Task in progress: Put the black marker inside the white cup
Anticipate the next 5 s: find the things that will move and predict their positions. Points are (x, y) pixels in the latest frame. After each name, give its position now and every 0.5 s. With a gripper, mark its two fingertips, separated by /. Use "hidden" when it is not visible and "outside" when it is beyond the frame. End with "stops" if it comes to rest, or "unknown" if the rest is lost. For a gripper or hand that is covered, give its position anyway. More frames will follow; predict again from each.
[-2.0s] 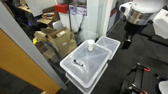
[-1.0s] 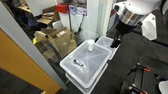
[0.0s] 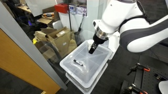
gripper: (95, 44)/(90, 53) (87, 47)/(83, 54) (85, 50)/(81, 56) (84, 52)/(80, 59) (84, 53)/(80, 59) (82, 52)/(78, 58) (80, 55)/(75, 60) (79, 57)/(75, 62) (79, 59)/(75, 64) stops

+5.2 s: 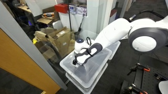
black marker: (78, 63) (78, 63) (78, 63) (78, 62) (78, 59) (79, 56) (81, 53) (82, 50) (81, 48) (80, 48) (81, 47)
gripper: (80, 60)/(75, 64) (79, 61)/(76, 65) (78, 62)/(76, 63) (77, 62)/(77, 63) (77, 58)/(77, 59) (79, 55)/(78, 56) (81, 51)/(81, 53) (84, 48)/(83, 50) (81, 47)/(80, 48) (81, 46)/(80, 47) (82, 45)/(80, 46)

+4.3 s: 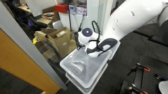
black marker: (80, 48) (81, 47) (81, 46) (82, 44) (82, 41) (84, 39) (86, 36) (87, 34) (89, 33) (90, 31) (91, 32)
gripper: (81, 46)/(80, 47) (81, 45)/(80, 46) (82, 44)/(81, 45) (82, 41)/(81, 42) (82, 39)/(81, 40) (84, 36)/(83, 37) (86, 34)/(85, 34) (88, 31)/(87, 32) (89, 31)/(88, 32) (91, 28)/(89, 29) (91, 30)/(90, 30)

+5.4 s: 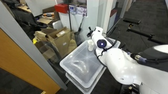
black marker: (91, 33) (90, 32) (90, 32) (90, 31) (90, 30) (90, 30) (91, 33) (91, 36) (90, 37) (90, 42) hidden
gripper: (92, 31)/(90, 31) (90, 30)/(89, 30) (90, 29)/(88, 30) (91, 28)/(89, 29) (90, 27)/(88, 28) (90, 27)/(89, 28) (92, 30)/(90, 31) (92, 33)/(90, 34) (90, 35)/(89, 35) (90, 35)/(88, 36) (92, 35)/(86, 37)

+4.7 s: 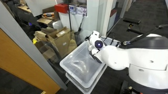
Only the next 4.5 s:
gripper: (90, 35)/(87, 36) (92, 35)/(86, 38) (92, 35)/(85, 38) (91, 35)/(85, 38) (90, 34)/(84, 36) (86, 32)/(79, 35) (81, 33)/(74, 36) (79, 33)/(73, 37) (80, 36)/(75, 40) (80, 38)/(75, 43)

